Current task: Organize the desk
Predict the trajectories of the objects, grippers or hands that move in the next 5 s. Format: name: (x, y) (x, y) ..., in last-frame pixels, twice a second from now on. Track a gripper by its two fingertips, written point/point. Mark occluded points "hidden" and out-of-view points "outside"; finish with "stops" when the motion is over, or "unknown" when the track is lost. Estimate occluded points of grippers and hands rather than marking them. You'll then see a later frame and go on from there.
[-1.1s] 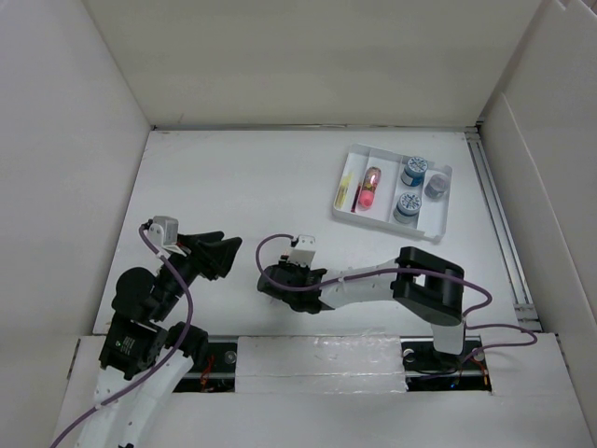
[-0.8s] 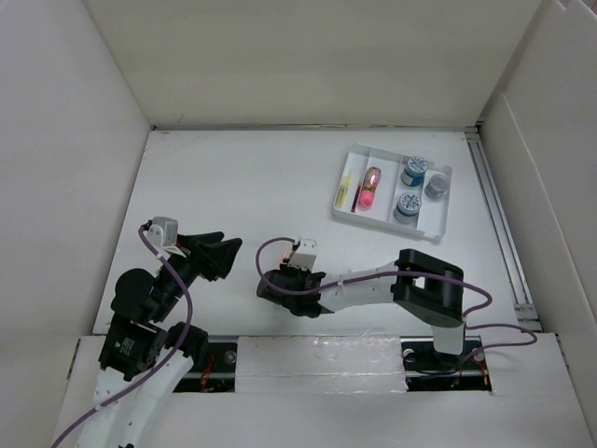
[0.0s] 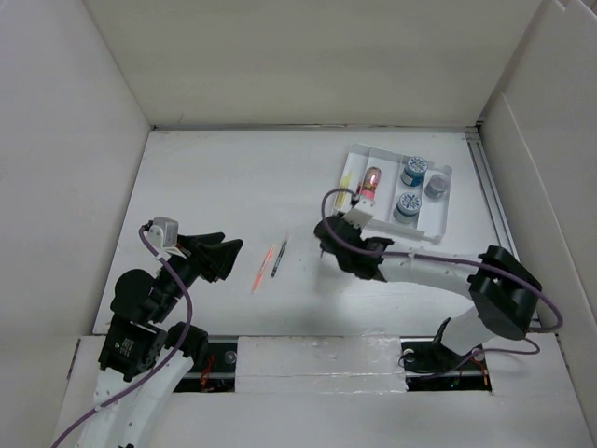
grey clear pen: (324, 238) hidden hidden (351, 189) (351, 189) (351, 189) (351, 189) (351, 189) (351, 189) hidden (351, 189)
black pen: (280, 255) (280, 255) (280, 255) (280, 255) (280, 255) (280, 255) hidden (313, 245) (341, 202) hidden (352, 189)
robot's right gripper: (327, 233)/(328, 234) (345, 177)/(346, 178) (355, 167)/(357, 168) (346, 175)/(359, 182) (279, 243)/(289, 243) (273, 249)/(288, 250) (290, 247)/(293, 247) (312, 241)/(313, 241) (353, 171)/(354, 171) (351, 172)/(358, 176) (261, 244)/(272, 244)

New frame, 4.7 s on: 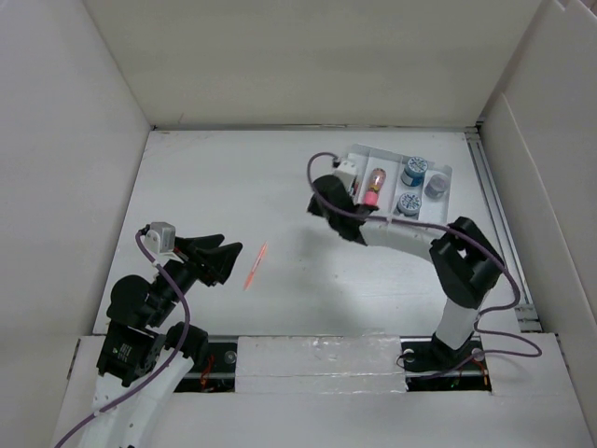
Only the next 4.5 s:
orange pen: (256, 266) (257, 266) (256, 267) (256, 266) (263, 265) (304, 245) (344, 187) stops
robot's left gripper: (223, 235)/(240, 242) (220, 234)/(238, 241) (221, 234)/(238, 242) (221, 235)/(239, 242) (222, 235)/(239, 243) (222, 235)/(239, 243) (223, 235)/(240, 243) (223, 235)/(241, 243) (221, 235)/(240, 243) (209, 229)/(228, 238)
robot's right gripper: (312, 199)/(312, 199) (262, 254)/(275, 253) (261, 262)/(270, 262) (252, 259)/(266, 258) (259, 256)/(262, 256) (301, 241)/(303, 241) (350, 174)/(352, 175) (344, 164)/(364, 174) (307, 187)/(335, 191) (352, 204)/(374, 203)

